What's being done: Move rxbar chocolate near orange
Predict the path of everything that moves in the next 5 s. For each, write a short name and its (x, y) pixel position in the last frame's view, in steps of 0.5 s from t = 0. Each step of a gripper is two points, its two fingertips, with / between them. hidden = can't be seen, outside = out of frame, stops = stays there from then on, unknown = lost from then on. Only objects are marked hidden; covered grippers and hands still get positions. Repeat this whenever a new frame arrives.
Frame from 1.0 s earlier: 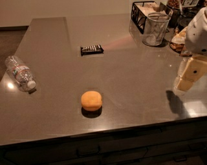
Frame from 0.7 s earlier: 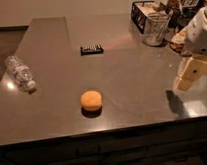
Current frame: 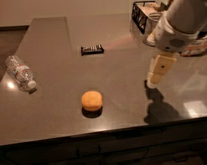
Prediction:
black rxbar chocolate bar: (92, 50) (92, 50) (92, 50) (92, 50) (92, 50) (92, 50) (92, 50) (91, 51) (88, 51) (94, 56) (101, 60)
robot gripper with yellow fingers: (151, 86)/(148, 39) (136, 74)/(136, 35) (124, 65)/(127, 31) (115, 59)/(120, 31) (106, 58)/(111, 33) (99, 58)/(104, 36) (95, 59)/(101, 41) (93, 58)/(97, 45) (92, 54)/(94, 49) (98, 56)/(99, 52) (104, 58)/(104, 55)

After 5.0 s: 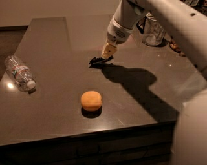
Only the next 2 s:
black rxbar chocolate bar: (101, 60) (101, 71) (100, 80) (102, 84) (104, 86)
robot gripper with yellow fingers: (104, 58)/(104, 55) (106, 69)/(106, 65) (106, 78)/(105, 75) (108, 83)/(107, 79) (110, 86)/(109, 82)

